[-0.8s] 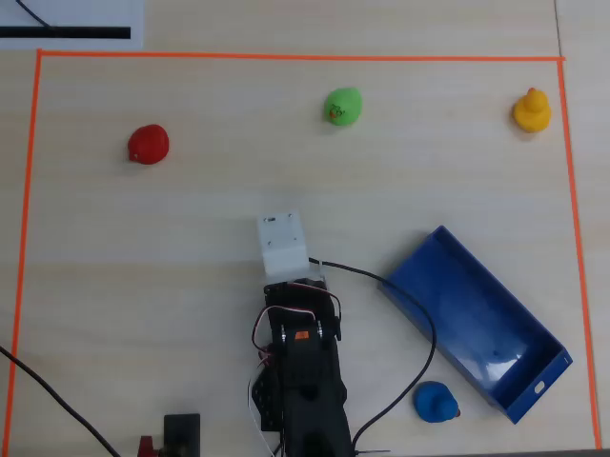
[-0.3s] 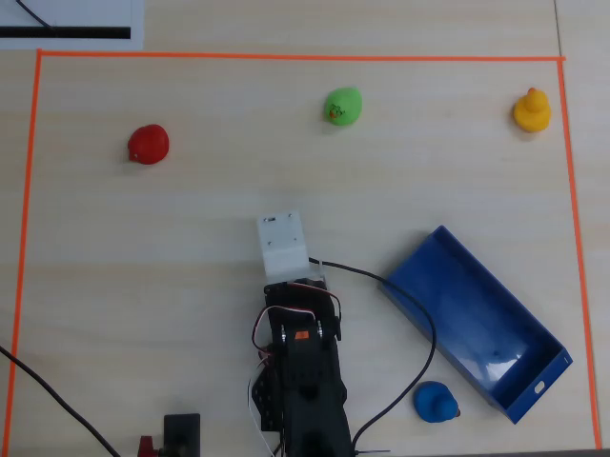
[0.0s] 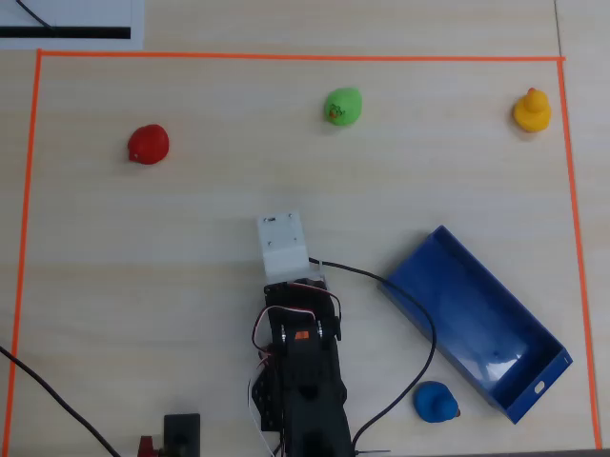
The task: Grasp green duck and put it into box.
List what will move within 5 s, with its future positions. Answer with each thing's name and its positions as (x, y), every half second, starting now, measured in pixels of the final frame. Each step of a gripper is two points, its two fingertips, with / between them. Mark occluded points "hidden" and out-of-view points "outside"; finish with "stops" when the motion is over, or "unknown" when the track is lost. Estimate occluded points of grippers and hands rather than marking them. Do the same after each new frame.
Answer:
gripper: (283, 287)/(287, 287) (284, 287)/(284, 287) (285, 287)/(288, 287) (286, 287)/(286, 287) (290, 236)/(290, 236) (321, 110)/(337, 114) (359, 69)/(396, 84) (350, 104)/(386, 118) (350, 108)/(386, 121) (355, 112)/(383, 120) (365, 117)/(376, 120)

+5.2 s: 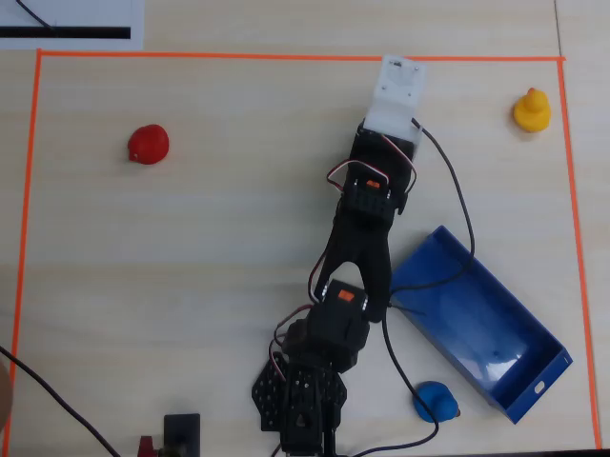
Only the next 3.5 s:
gripper: (383, 120)/(390, 124) (453, 172)/(459, 178) (483, 310)/(486, 317) (471, 307)/(476, 317) (465, 290)/(481, 312) (365, 210)/(366, 210) (281, 273)/(281, 273) (282, 287)/(282, 287)

